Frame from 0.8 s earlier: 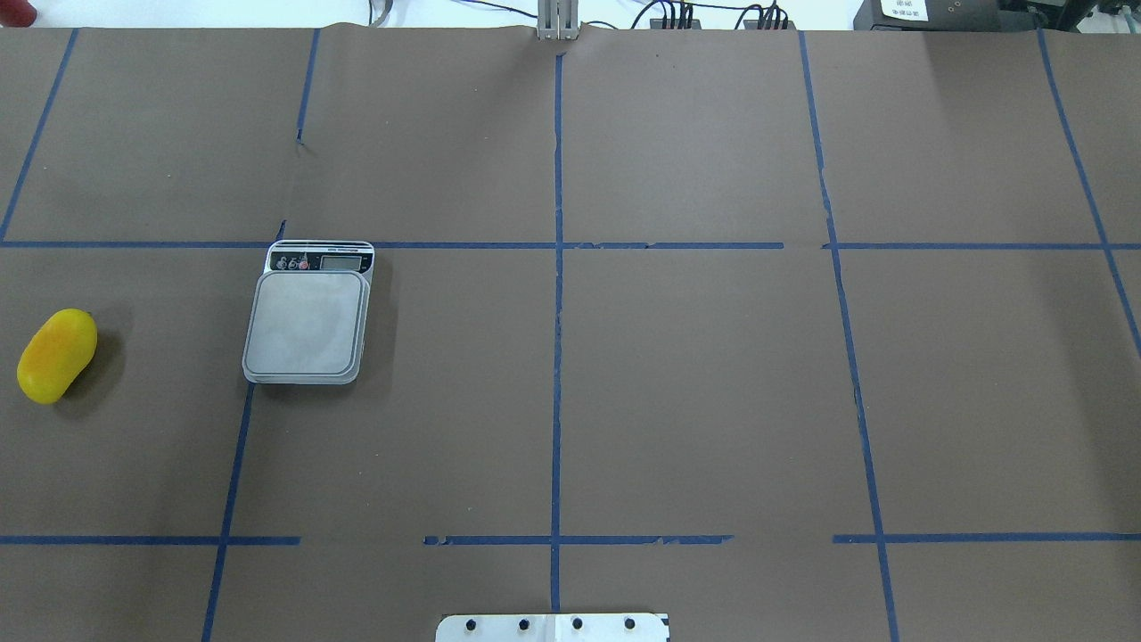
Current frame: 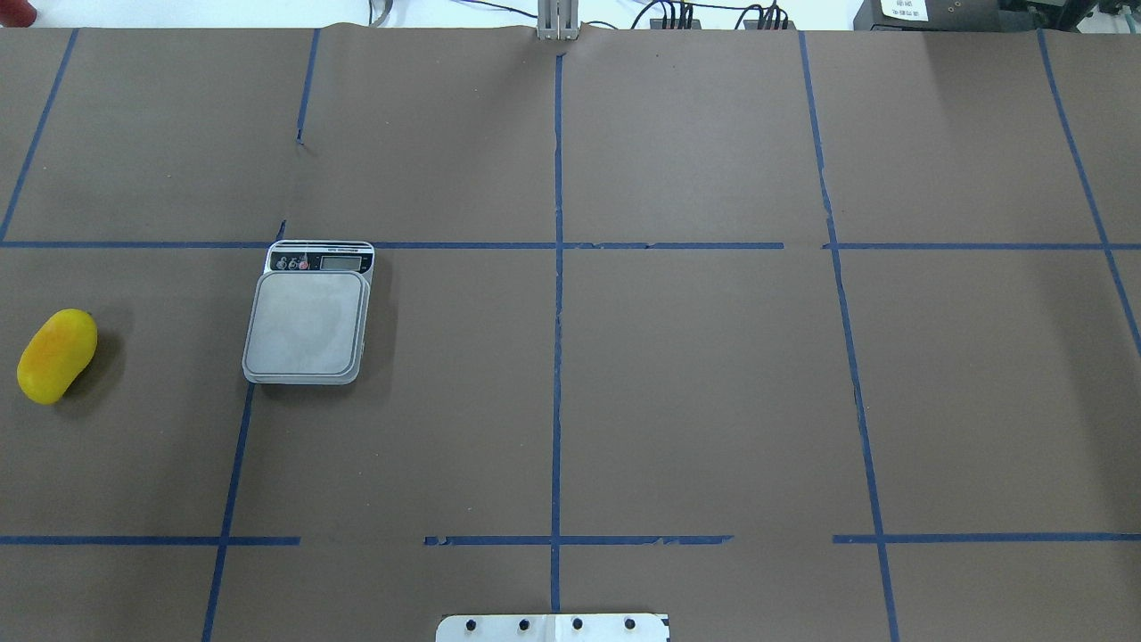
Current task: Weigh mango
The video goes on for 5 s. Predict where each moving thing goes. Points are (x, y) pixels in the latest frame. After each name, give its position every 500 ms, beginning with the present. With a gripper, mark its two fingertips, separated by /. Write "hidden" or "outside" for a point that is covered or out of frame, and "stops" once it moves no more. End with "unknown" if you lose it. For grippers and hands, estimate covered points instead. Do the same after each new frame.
yellow mango: (57, 355) (57, 355) (57, 355) (57, 355) (59, 359) (84, 355) (113, 348) (142, 342) (190, 333) (242, 324) (292, 315)
black robot gripper: outside outside (7, 307)/(0, 316) (56, 332)/(37, 332) (71, 338)/(45, 335) (102, 338)/(72, 333) (136, 337)/(103, 331) (170, 335)/(133, 329) (219, 325)/(179, 318) (272, 312)/(229, 305) (321, 299)/(276, 292)

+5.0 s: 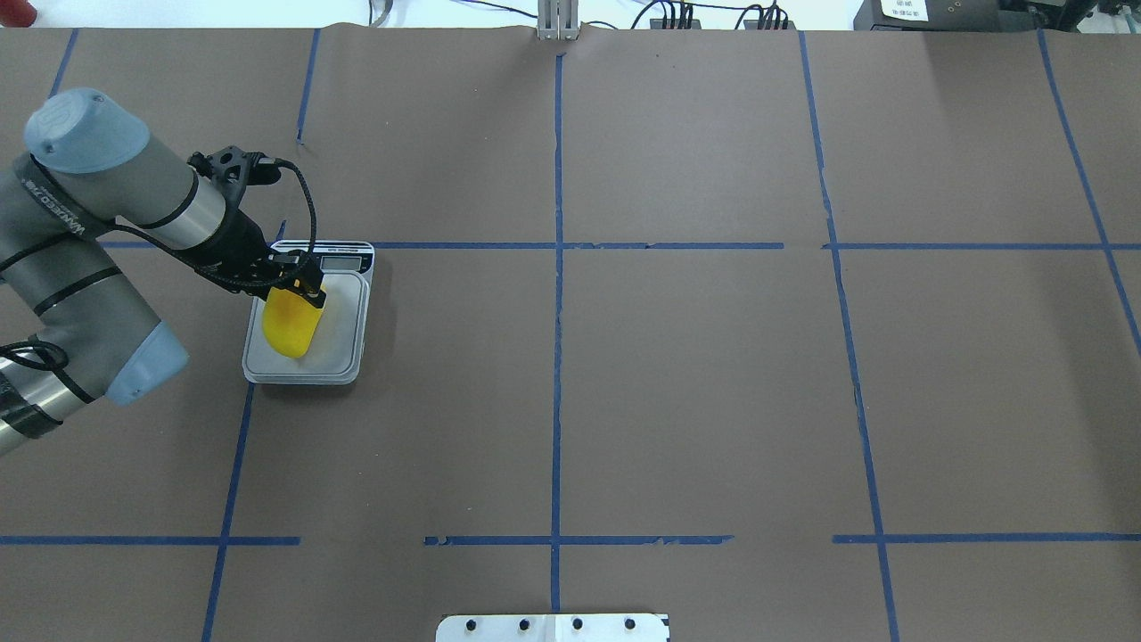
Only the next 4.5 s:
black robot gripper: (323, 300)/(278, 292) (279, 280)/(228, 276) (223, 261)/(169, 259) (21, 250)/(2, 248) outside outside outside outside outside outside

